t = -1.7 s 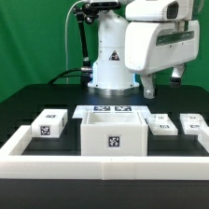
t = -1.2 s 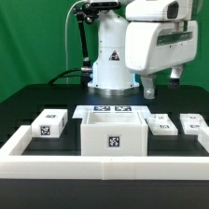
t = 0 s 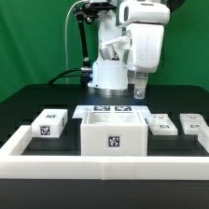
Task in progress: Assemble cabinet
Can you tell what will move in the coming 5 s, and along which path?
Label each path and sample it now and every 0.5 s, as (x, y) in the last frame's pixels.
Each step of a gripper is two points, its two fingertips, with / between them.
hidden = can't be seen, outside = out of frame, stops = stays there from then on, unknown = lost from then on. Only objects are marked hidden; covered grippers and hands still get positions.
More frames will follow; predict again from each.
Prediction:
white cabinet body: (114, 132) (114, 132) (114, 132) (114, 132) (114, 132) (113, 131) (116, 130) (124, 131) (136, 134) (155, 138) (171, 139)
gripper: (138, 97)/(131, 93) (132, 100)/(127, 94) (131, 101)/(125, 96) (123, 116)/(119, 107) (126, 126)/(123, 116) (126, 122)/(125, 119) (125, 121)/(125, 121) (132, 122)/(132, 122) (147, 124)/(147, 124) (163, 128)/(163, 127) (178, 128)/(178, 128)

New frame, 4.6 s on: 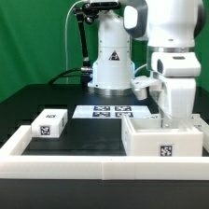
white cabinet body: (162, 139) (173, 139) (183, 142) stops
gripper: (169, 128)/(169, 127) (178, 128)/(178, 128) (188, 131)/(188, 131) (192, 137)/(184, 126) (193, 139)/(182, 124) (194, 109)/(183, 98) (195, 111)/(186, 100) (199, 109)/(190, 98) (198, 116)/(190, 105) (197, 126)/(191, 114) (193, 121)/(193, 120)

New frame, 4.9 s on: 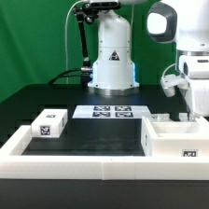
white cabinet door: (195, 123) (195, 123) (186, 104) (182, 105) (181, 108) (181, 110) (182, 111) (182, 111) (181, 109) (183, 110) (183, 112)
gripper: (193, 122)/(192, 120) (193, 121)/(193, 120) (185, 102)/(185, 101) (175, 97)/(175, 96) (179, 103)/(178, 102) (178, 105)/(178, 104) (179, 107)/(179, 106) (179, 107)/(178, 106) (179, 104)/(178, 103) (179, 105)/(179, 104) (180, 107)/(179, 106)

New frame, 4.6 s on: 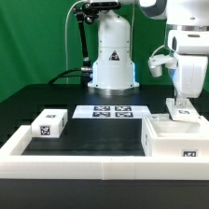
white cabinet door: (183, 110) (183, 112) (183, 113) (185, 117) (189, 122) (193, 127) (194, 129) stops
gripper: (180, 105)/(179, 104) (180, 107)/(179, 106) (180, 109)/(179, 108) (185, 117)/(185, 115) (186, 118)/(185, 117) (190, 124)/(189, 122) (191, 126)/(190, 125) (195, 133)/(186, 119) (195, 131)/(186, 116) (179, 95)/(171, 86) (177, 97)/(170, 87)

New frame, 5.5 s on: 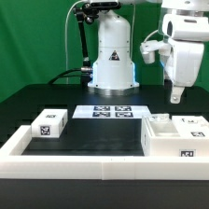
white cabinet door: (165, 124) (165, 124) (165, 124) (165, 124) (165, 125) (166, 125) (166, 121) (159, 114) (152, 107) stops
gripper: (175, 100)/(168, 88) (166, 107)/(160, 96) (163, 114)/(157, 102) (168, 123)/(161, 110) (166, 122)/(163, 115) (166, 122)/(165, 121) (165, 117)/(165, 116) (158, 102)/(158, 101) (151, 99)/(151, 98) (153, 100)/(153, 99) (155, 101)/(155, 100)

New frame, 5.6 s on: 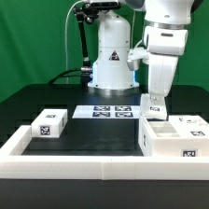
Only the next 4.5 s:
white cabinet door: (153, 107) (152, 107) (152, 108) (153, 109) (155, 111) (156, 114) (157, 117) (161, 124) (164, 127) (166, 129)
gripper: (155, 101)/(155, 100) (152, 100)/(152, 99) (152, 102)/(152, 100) (155, 103)/(155, 102) (155, 103)/(155, 102) (156, 107)/(155, 105) (155, 109)/(155, 108) (159, 117)/(159, 116) (160, 119)/(159, 117) (165, 123)/(164, 121)

